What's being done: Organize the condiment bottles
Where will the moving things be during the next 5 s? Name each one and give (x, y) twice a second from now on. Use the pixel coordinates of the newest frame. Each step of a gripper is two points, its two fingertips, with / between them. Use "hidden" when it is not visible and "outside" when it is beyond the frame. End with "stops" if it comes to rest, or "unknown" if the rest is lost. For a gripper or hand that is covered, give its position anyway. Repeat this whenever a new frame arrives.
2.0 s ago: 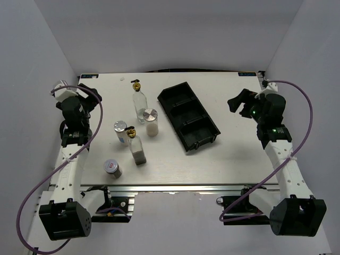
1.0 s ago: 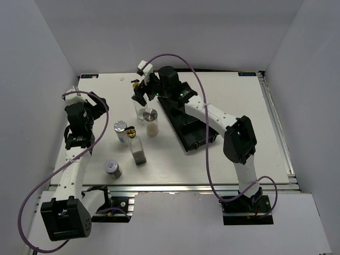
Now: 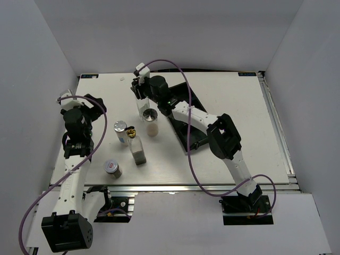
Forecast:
clear glass bottle with gold spout: (141, 100) (139, 89) (152, 76) (175, 69) (180, 68) (181, 74) (183, 79) stops
robot's left gripper: (85, 107)/(100, 99) (85, 107)/(100, 98) (83, 109)/(98, 99) (84, 112)/(98, 102) (84, 113)/(98, 103) (83, 114)/(98, 104) (83, 114)/(98, 104) (82, 113)/(97, 102) (76, 95)/(91, 84) (111, 80)/(129, 75) (119, 107)/(138, 104)
robot's right gripper: (131, 87)/(136, 83) (128, 79)/(133, 74) (144, 59)/(149, 54) (165, 46)/(171, 42) (170, 49)/(176, 45) (171, 57)/(176, 54) (172, 66)/(177, 62) (171, 69)/(181, 59) (176, 57)/(189, 48) (184, 55)/(198, 44) (187, 90)/(200, 82)

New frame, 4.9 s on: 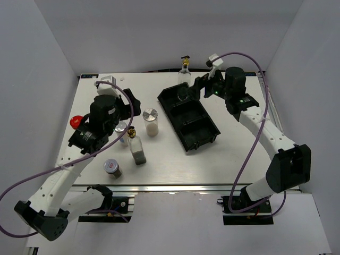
gold-spout bottle with dark contents: (136, 147) (136, 147) (136, 147) (136, 147) (141, 150) (158, 134) (178, 118) (175, 80) hidden (172, 82) (172, 82)
robot's left gripper: (119, 105)/(138, 101) (118, 121)/(137, 118) (124, 129)/(142, 129) (130, 133)/(145, 134) (137, 135)/(145, 136) (142, 128)/(150, 129) (177, 103)/(185, 106) (169, 67)/(178, 67) (157, 61)/(165, 59) (162, 70)/(169, 68) (161, 70)/(168, 67)
robot's right gripper: (187, 88)/(200, 80) (188, 90)/(201, 80) (189, 97)/(201, 88) (190, 99)/(202, 90) (191, 99)/(203, 90) (200, 95)/(215, 87) (221, 88)/(239, 83) (223, 86)/(242, 82) (224, 87)/(243, 83) (227, 86)/(246, 83) (228, 85)/(247, 83)

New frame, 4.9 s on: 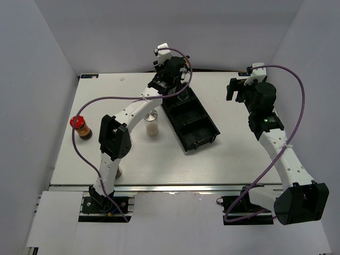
silver-lidded glass jar of pale grains: (151, 123) (151, 123) (151, 123) (151, 123) (151, 123) (151, 123) (151, 123) (150, 123) (153, 122) (174, 100) (193, 100)
robot's left gripper: (161, 70)/(168, 67) (160, 72)/(173, 67) (161, 70)/(177, 63) (161, 64)/(179, 58) (140, 70)/(159, 65) (109, 89)/(127, 81) (102, 78)/(120, 71) (106, 95)/(123, 88) (95, 103)/(113, 94) (97, 106)/(115, 98) (99, 107)/(117, 100)
robot's right gripper: (228, 85)/(247, 83) (229, 85)/(248, 83) (229, 86)/(248, 84) (222, 89)/(239, 84) (208, 95)/(223, 87) (183, 108)/(195, 96) (159, 118)/(168, 104) (145, 124)/(153, 111) (142, 118)/(151, 108) (171, 93)/(185, 86) (188, 95)/(201, 91)

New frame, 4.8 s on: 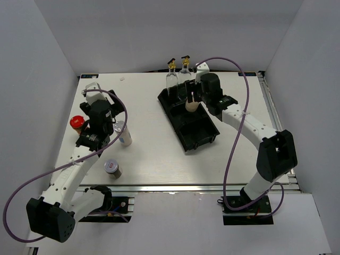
silver-lidded glass jar of pale grains: (192, 98) (193, 105) stops
white shaker with blue label: (123, 133) (123, 133) (123, 133) (123, 133) (123, 133) (141, 119) (160, 104) (177, 102) (180, 105) (180, 109) (180, 109)
robot's left gripper: (99, 106)/(116, 99) (102, 108)/(120, 101) (104, 113)/(120, 105) (107, 118)/(124, 110) (112, 127)/(128, 120) (115, 129)/(126, 124) (141, 99)/(153, 96) (171, 93)/(183, 93) (174, 97)/(186, 98) (171, 98)/(187, 99) (139, 105)/(157, 103)
robot's right gripper: (187, 93)/(201, 88) (187, 99)/(200, 95) (188, 97)/(203, 92) (200, 84)/(219, 79) (210, 89)/(230, 85) (216, 87)/(236, 84) (225, 85)/(245, 84) (230, 84)/(250, 84) (232, 84)/(253, 83) (234, 84)/(254, 83) (230, 84)/(250, 83)

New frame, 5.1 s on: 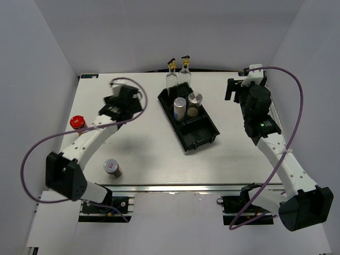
red-lidded sauce jar: (81, 127) (81, 127) (81, 126) (85, 123) (132, 112) (184, 112) (199, 119) (202, 122) (205, 123) stops
robot's left gripper: (117, 111)/(134, 106) (80, 128)/(93, 115) (70, 126)/(83, 114) (73, 121)/(84, 113) (116, 106)/(128, 101) (178, 91)/(191, 95) (195, 108)/(207, 114) (201, 110)/(212, 117) (202, 112)/(216, 120) (190, 110)/(207, 117) (130, 119)/(148, 115)
robot's right gripper: (229, 84)/(250, 83) (227, 85)/(247, 83) (227, 85)/(247, 83) (227, 85)/(247, 83) (227, 85)/(247, 83) (235, 84)/(255, 86) (240, 84)/(261, 87) (242, 84)/(263, 87) (243, 83)/(264, 87) (241, 83)/(261, 86) (237, 85)/(256, 87)

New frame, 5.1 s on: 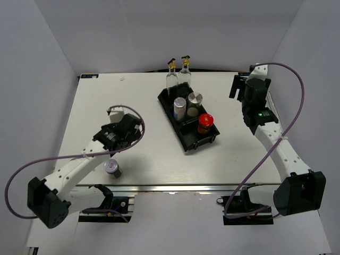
small spice jar with pale lid: (113, 168) (113, 168) (113, 168) (114, 168) (127, 155) (158, 133) (187, 127) (196, 126) (196, 128) (193, 130) (193, 130)
robot's left gripper: (116, 139)/(134, 133) (104, 163)/(120, 152) (99, 170)/(115, 159) (105, 172)/(118, 164) (115, 158)/(127, 151) (159, 127)/(172, 126) (183, 119)/(196, 122) (187, 125)/(200, 129) (188, 126)/(200, 132) (188, 127)/(199, 133) (184, 121)/(200, 129)
robot's right gripper: (236, 87)/(256, 89) (242, 93)/(260, 98) (240, 105)/(257, 111) (241, 105)/(258, 112) (242, 106)/(258, 112) (242, 106)/(259, 113) (245, 107)/(261, 115) (246, 108)/(262, 115) stops

